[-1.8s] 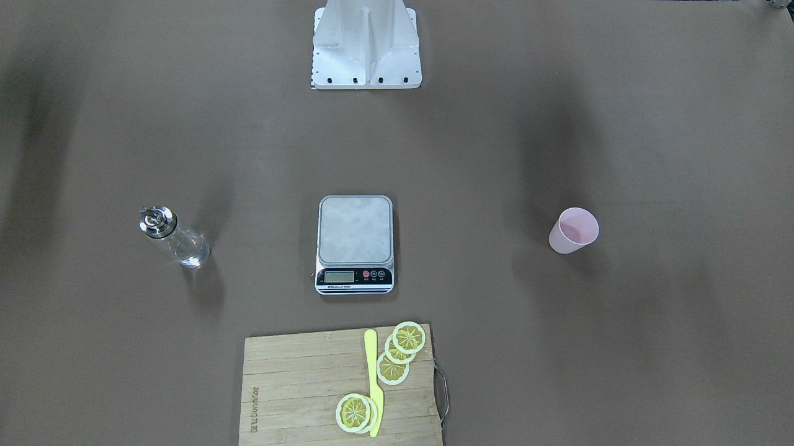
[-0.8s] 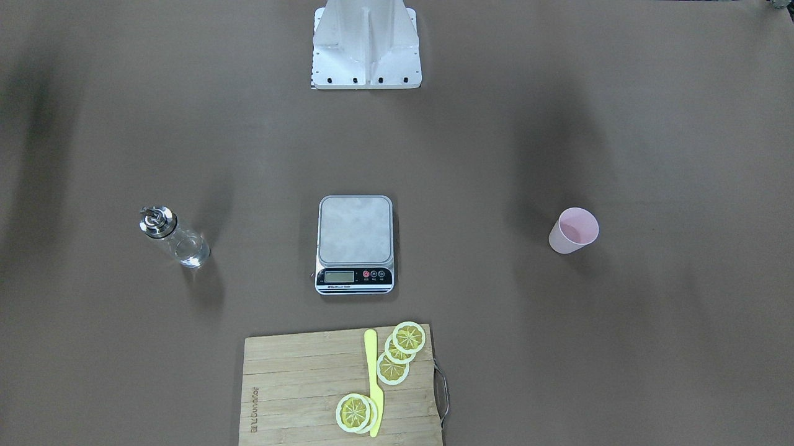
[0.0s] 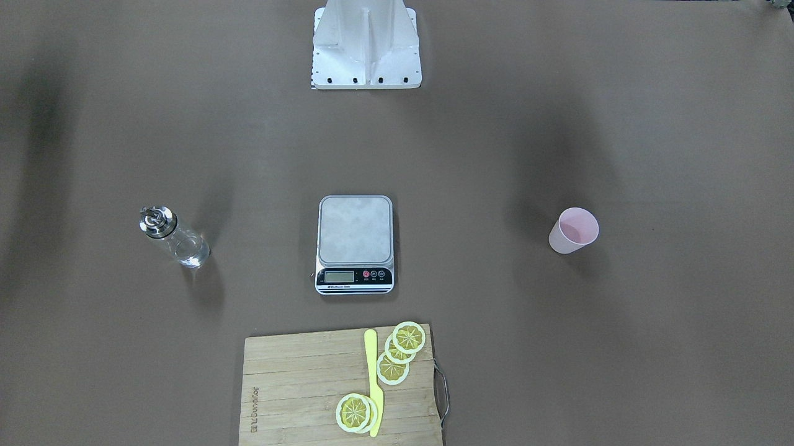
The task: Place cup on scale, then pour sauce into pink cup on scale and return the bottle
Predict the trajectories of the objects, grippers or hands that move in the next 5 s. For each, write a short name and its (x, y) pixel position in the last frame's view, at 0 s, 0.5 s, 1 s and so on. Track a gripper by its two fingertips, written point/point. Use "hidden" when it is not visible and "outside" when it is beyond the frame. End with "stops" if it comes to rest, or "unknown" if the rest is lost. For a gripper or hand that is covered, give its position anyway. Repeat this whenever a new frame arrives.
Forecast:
pink plastic cup: (573, 230) (573, 230) (573, 230) (573, 230) (573, 230) (573, 230) (573, 230) (573, 230) (572, 229) (570, 228) (544, 224)
robot's left gripper: outside outside outside/(792, 184) (785, 214)/(737, 197) (718, 224)/(673, 211) (656, 237)/(610, 229) (629, 234)/(585, 227) (607, 232)/(583, 228) (594, 230)/(593, 230) (593, 228)/(592, 228) (587, 226)/(587, 226)

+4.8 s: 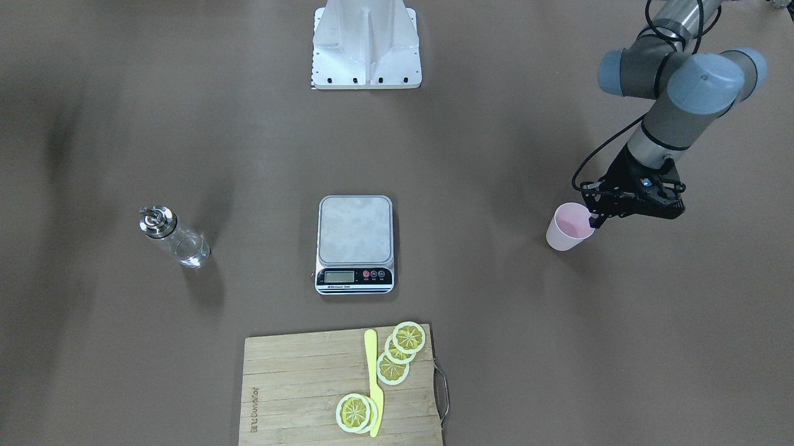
pink plastic cup: (569, 227) (518, 220) (466, 213) (414, 207) (392, 212) (370, 216) (354, 219) stops
robot's left gripper: (591, 227)/(591, 227) (574, 228)/(573, 228) (505, 221)/(504, 221) (433, 202)/(432, 202) (386, 206)/(385, 206) (372, 210)/(372, 210) (372, 212)/(371, 212) (370, 210)/(369, 210) (373, 210)/(362, 210) (438, 203)/(389, 200) (609, 205)/(554, 195)
robot's right gripper: outside outside outside outside outside outside outside outside outside outside (61, 172)/(10, 179)

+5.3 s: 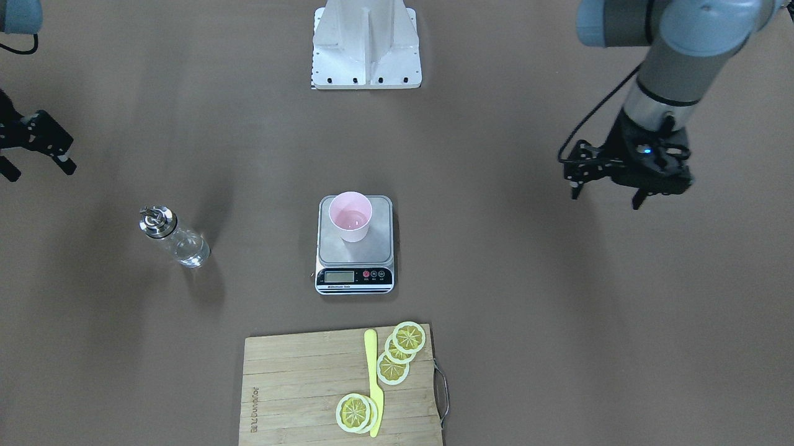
robot's left gripper: (739, 210)/(679, 200) outside/(793, 204) outside outside outside outside/(790, 198) stops
robot's right gripper: (112, 169)/(62, 173) (159, 178)/(110, 177) (182, 190)/(134, 188) (200, 204)/(153, 202) (195, 216)/(147, 215) (204, 234)/(156, 233) (197, 244)/(149, 241) (197, 245)/(149, 242) (208, 253)/(160, 250) (204, 255)/(160, 252) (198, 259)/(164, 256)

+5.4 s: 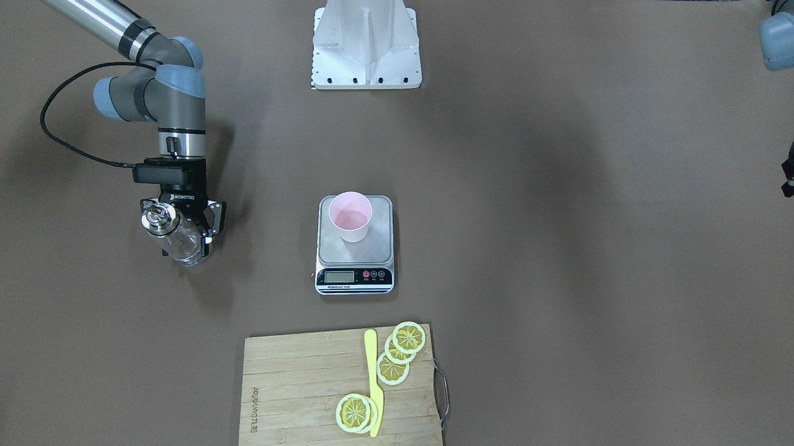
glass bottle with metal spout: (175, 234) (171, 230) (173, 229) (171, 234) (177, 236) (193, 236) (213, 228) (234, 220) (241, 216) stops
robot's left gripper: outside/(786, 195) outside/(779, 189) outside/(789, 162) outside outside outside stops
robot's right gripper: (201, 257)/(168, 255) (201, 254)/(167, 253) (200, 254)/(165, 253) (195, 257)/(157, 256) (176, 262)/(138, 259) (188, 262)/(153, 256) (205, 254)/(172, 246) (218, 246)/(190, 235) (223, 242)/(198, 231) (224, 238)/(202, 226) (221, 236)/(201, 224)

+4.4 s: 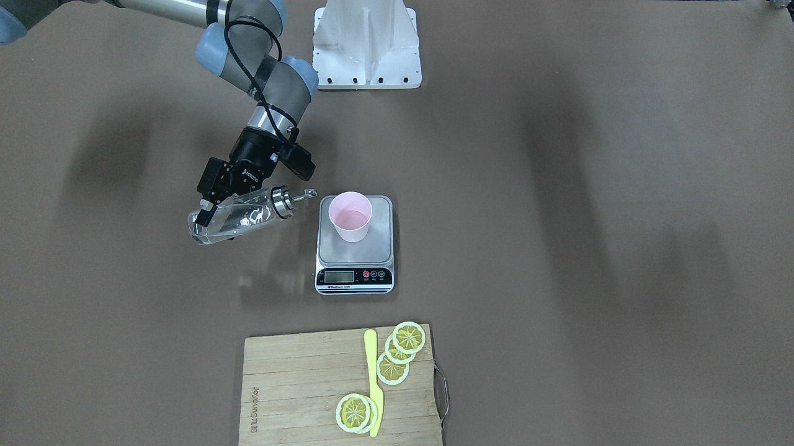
robot's right gripper: (224, 239)/(201, 227) (222, 236)/(202, 224) (218, 236)/(200, 223) (216, 234)/(200, 221) (220, 230)/(206, 216) (221, 227)/(209, 213) (217, 227)/(207, 213) (214, 229)/(205, 214) (210, 230)/(201, 214) stops

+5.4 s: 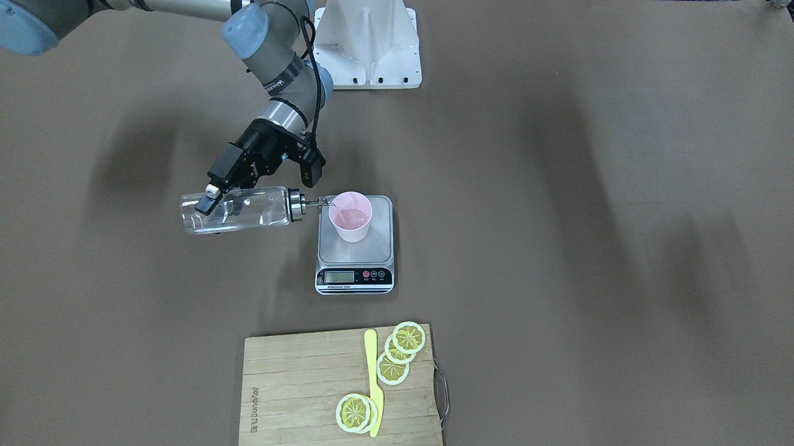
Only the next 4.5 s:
glass bottle with metal spout: (244, 209) (247, 208) (238, 200) (220, 198) (196, 203) (167, 208) (104, 216) (59, 227) (34, 242) (25, 247)
robot's right gripper: (210, 232)/(200, 215) (215, 231)/(201, 214) (212, 226)/(192, 208) (207, 220)/(179, 205) (203, 228)/(166, 217) (171, 232)/(127, 228) (127, 238)/(83, 239) (95, 247)/(53, 251) (70, 261)/(32, 265) (62, 264)/(25, 267)

